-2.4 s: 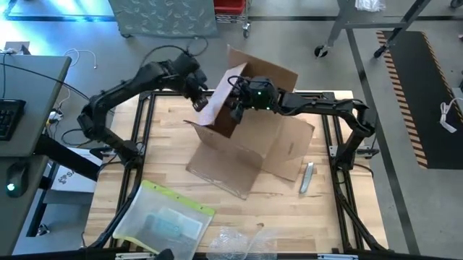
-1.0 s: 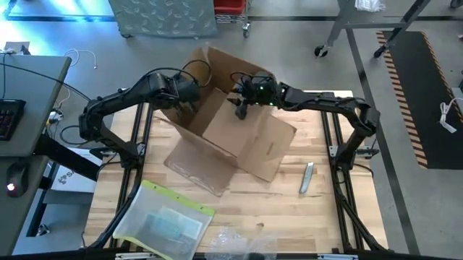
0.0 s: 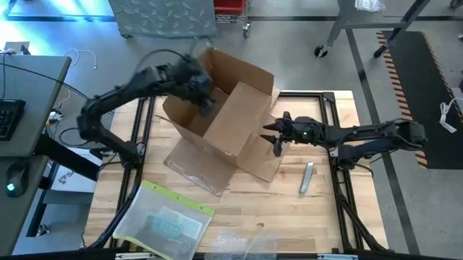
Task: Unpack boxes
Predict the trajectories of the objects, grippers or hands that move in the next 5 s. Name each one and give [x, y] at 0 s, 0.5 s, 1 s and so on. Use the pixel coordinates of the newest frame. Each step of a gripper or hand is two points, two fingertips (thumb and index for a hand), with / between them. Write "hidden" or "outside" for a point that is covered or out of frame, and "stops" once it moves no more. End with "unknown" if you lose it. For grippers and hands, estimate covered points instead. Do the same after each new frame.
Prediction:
brown cardboard box: [223, 121] [223, 121] [226, 121] [227, 124] [227, 126] [229, 127] [233, 128] [236, 130] [246, 135] [241, 135] [236, 136]
clear bubble wrap: [240, 247] [240, 247] [240, 247] [240, 247] [240, 247] [240, 249] [239, 256] hidden hidden hidden hidden
robot's left gripper: [214, 99]/[214, 99] [205, 112]/[205, 112] [242, 122]/[242, 122] [256, 137]/[256, 137] [255, 139]/[255, 139] [254, 142]/[254, 142] [250, 145]/[250, 145] [250, 148]/[250, 148] [237, 132]/[237, 132] [218, 111]/[218, 111] [226, 109]/[227, 122]
robot's right gripper: [260, 135]/[262, 127] [256, 136]/[259, 130] [256, 137]/[259, 130] [262, 129]/[266, 123] [278, 139]/[277, 129] [263, 126]/[259, 117] [259, 119]/[254, 111] [256, 118]/[250, 110] [262, 127]/[260, 124] [271, 129]/[271, 129] [270, 129]/[270, 129]

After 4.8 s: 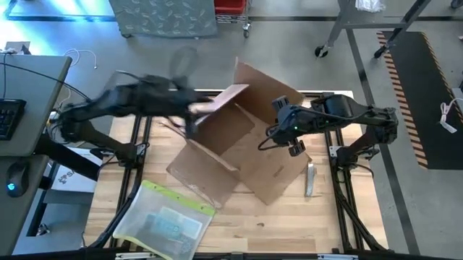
brown cardboard box: [237, 135] [236, 136] [236, 129] [236, 114] [237, 100] [239, 85] [246, 83] [255, 98] [242, 116] [224, 141] [212, 158]
robot's left gripper: [216, 106]/[218, 114] [223, 99]/[226, 112] [208, 98]/[211, 108] [207, 84]/[207, 84] [205, 79]/[205, 79] [212, 36]/[212, 36] [224, 74]/[224, 74] [222, 53]/[222, 53] [211, 64]/[211, 64] [191, 89]/[195, 92] [191, 73]/[195, 78]
robot's right gripper: [272, 128]/[272, 128] [270, 130]/[270, 130] [273, 133]/[273, 133] [286, 93]/[286, 93] [293, 83]/[293, 83] [294, 57]/[294, 57] [289, 84]/[289, 84] [283, 100]/[283, 100] [287, 108]/[287, 108] [273, 125]/[273, 124] [287, 122]/[287, 122]

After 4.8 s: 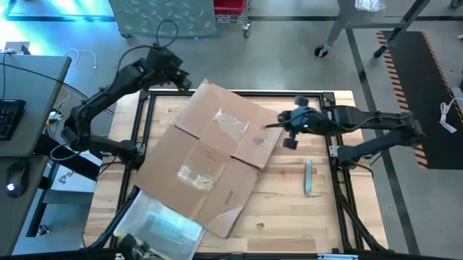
silver utility knife: [308, 178] [308, 178] [308, 178] [308, 178] [308, 178] [306, 177] [271, 169] [263, 131] [257, 132] [258, 133] [240, 146]
robot's left gripper: [179, 70]/[186, 76] [179, 93]/[179, 94] [176, 112]/[177, 112] [197, 127]/[197, 127] [210, 146]/[210, 147] [212, 145]/[212, 145] [221, 150]/[221, 150] [252, 139]/[254, 149] [257, 125]/[261, 135] [258, 131]/[259, 135] [238, 143]/[237, 146]
robot's right gripper: [277, 121]/[277, 121] [301, 129]/[301, 129] [297, 139]/[297, 137] [307, 170]/[300, 159] [312, 173]/[301, 168] [307, 174]/[303, 171] [277, 175]/[277, 169] [259, 133]/[262, 128] [253, 133]/[256, 129] [251, 141]/[255, 134] [270, 173]/[270, 164]

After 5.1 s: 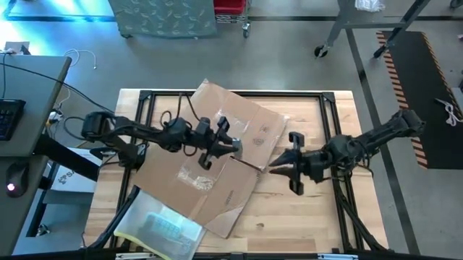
silver utility knife: [237, 148] [237, 157] [235, 158] [235, 159] [238, 156] [244, 150] [247, 144] [245, 140] stops
robot's left gripper: [238, 146]/[237, 149] [238, 152]/[236, 156] [236, 156]/[234, 159] [236, 157]/[234, 160] [231, 159]/[228, 162] [238, 153]/[236, 156] [251, 143]/[252, 145] [248, 130]/[249, 133] [209, 112]/[208, 115] [187, 123]/[187, 123] [189, 138]/[189, 138]
robot's right gripper: [270, 171]/[270, 166] [245, 159]/[245, 159] [237, 158]/[237, 158] [238, 156]/[238, 156] [232, 164]/[232, 164] [242, 159]/[242, 159] [277, 164]/[277, 164] [283, 151]/[283, 151] [289, 145]/[289, 145] [293, 146]/[293, 146] [293, 146]/[293, 146]

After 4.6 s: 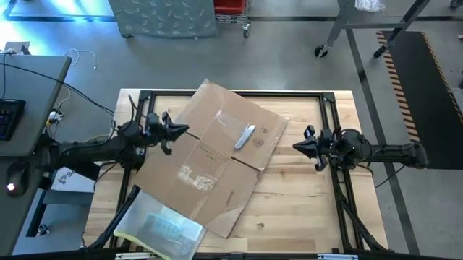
robot's left gripper: [189, 127]/[189, 127] [188, 135]/[188, 135] [178, 135]/[178, 135] [176, 139]/[176, 139] [181, 141]/[181, 141] stops
robot's right gripper: [292, 146]/[292, 146] [293, 146]/[293, 146] [298, 145]/[298, 145] [298, 137]/[298, 137] [291, 140]/[291, 140] [288, 147]/[288, 147] stops

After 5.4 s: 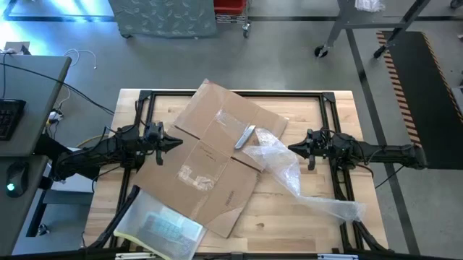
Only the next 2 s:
human hand: outside [0, 200]/[3, 190] [0, 180]/[5, 167] stops

